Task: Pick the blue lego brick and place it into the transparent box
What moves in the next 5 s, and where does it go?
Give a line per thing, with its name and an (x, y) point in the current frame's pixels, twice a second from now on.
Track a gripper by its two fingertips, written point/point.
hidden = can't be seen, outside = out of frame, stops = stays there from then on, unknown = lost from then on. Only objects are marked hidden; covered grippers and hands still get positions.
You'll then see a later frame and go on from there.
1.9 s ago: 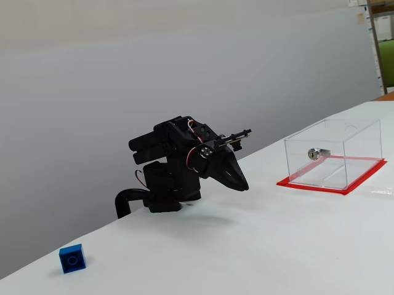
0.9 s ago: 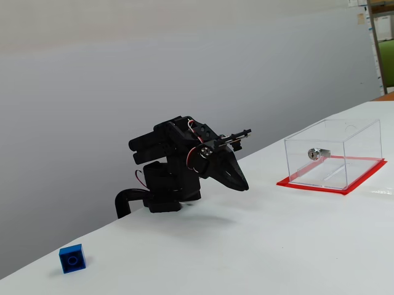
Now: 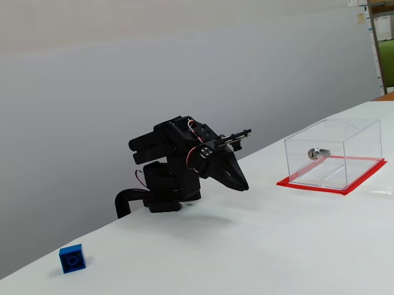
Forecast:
gripper: (244, 202)/(244, 202) (244, 202)/(244, 202) (244, 202)/(244, 202) (244, 202)/(244, 202) (244, 202)/(244, 202) (244, 202)/(244, 202) (246, 196)/(246, 196) (257, 164)/(257, 164) (266, 156)/(266, 156) (211, 177)/(211, 177) (148, 193)/(148, 193)

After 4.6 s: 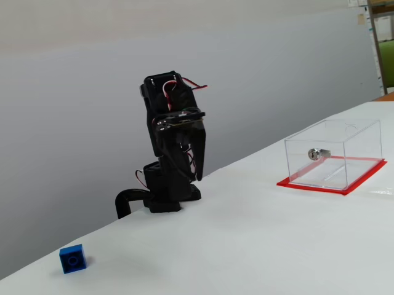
gripper: (197, 182)/(197, 182) (141, 194)/(141, 194) (105, 201)/(105, 201) (80, 219)/(80, 219) (57, 238)/(57, 238) (66, 245)/(66, 245) (70, 249)/(70, 249) (74, 250)/(69, 248) (75, 242)/(65, 239) (84, 251)/(70, 245) (80, 256)/(66, 250)

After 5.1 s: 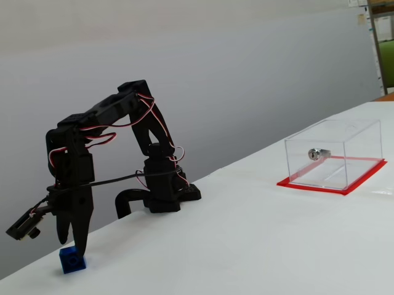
blue lego brick: (73, 259) (73, 259) (75, 261) (76, 258) (75, 247) (73, 236) (60, 181) (103, 127) (165, 83) (247, 64) (292, 69)
gripper: (79, 257)/(65, 251) (81, 263)/(67, 256) (82, 266)/(72, 262) (82, 266)/(73, 262) (81, 266)/(77, 264) (74, 246)/(69, 245) (58, 179)/(53, 179) (89, 126)/(82, 128) (176, 82)/(167, 86) (257, 64)/(251, 67) (295, 69)/(293, 72)

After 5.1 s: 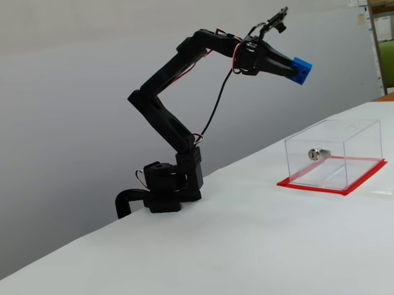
blue lego brick: (299, 71) (316, 98) (327, 101) (331, 113) (347, 159) (350, 168) stops
gripper: (301, 71)/(300, 74) (317, 97)/(317, 99) (326, 99)/(328, 101) (327, 100)/(329, 103) (327, 101)/(329, 103) (327, 97)/(327, 97) (316, 87)/(316, 87) (274, 104)/(274, 104) (250, 147)/(250, 147) (243, 187)/(243, 188) (242, 203)/(242, 203)

